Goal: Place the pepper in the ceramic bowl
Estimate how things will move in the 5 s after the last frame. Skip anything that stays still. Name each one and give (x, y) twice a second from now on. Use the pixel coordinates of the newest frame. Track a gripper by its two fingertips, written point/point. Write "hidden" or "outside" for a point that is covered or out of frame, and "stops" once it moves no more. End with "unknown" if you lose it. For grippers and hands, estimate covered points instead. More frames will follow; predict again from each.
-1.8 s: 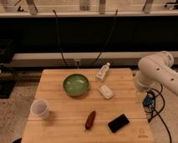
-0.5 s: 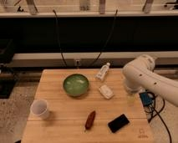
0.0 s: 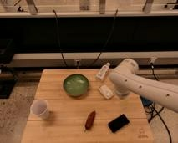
robot's right gripper: (125, 108)/(117, 89) (120, 111)/(109, 93) (116, 115)/(104, 98) (113, 119)/(100, 103) (112, 123)/(98, 107) (111, 123)/(97, 108) (106, 119)/(99, 111) (105, 119)/(97, 112) (102, 117)/(98, 113) (100, 115)/(97, 112) (100, 115)/(96, 112)

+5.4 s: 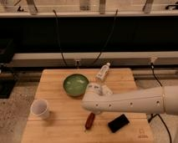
robot's right gripper: (101, 116)/(94, 111) (102, 116)/(92, 110) (102, 116)/(91, 109) (103, 117)/(88, 107) (103, 116)/(87, 106) (103, 118)/(87, 108) (103, 117)/(86, 107) (103, 118)/(86, 108) (102, 116)/(86, 107) (102, 118)/(86, 108) (102, 117)/(86, 109)

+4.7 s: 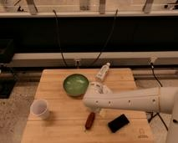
robot's right gripper: (102, 117)/(86, 108) (102, 117)/(86, 109) (101, 116)/(87, 109) (98, 114)/(89, 109) (94, 110)/(91, 108) (99, 113)/(86, 106) (101, 115)/(84, 106) (100, 113)/(84, 105) (101, 118)/(84, 109) (102, 120)/(85, 112) (101, 121)/(84, 113)

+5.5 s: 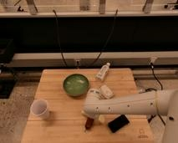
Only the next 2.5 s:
red pepper: (90, 120) (90, 120) (91, 123) (89, 122) (89, 118) (88, 115)
robot's right gripper: (100, 122)/(83, 115) (95, 120)/(88, 117) (95, 120)/(88, 117) (92, 117)/(91, 116) (91, 113)/(90, 113) (90, 110)/(89, 109)

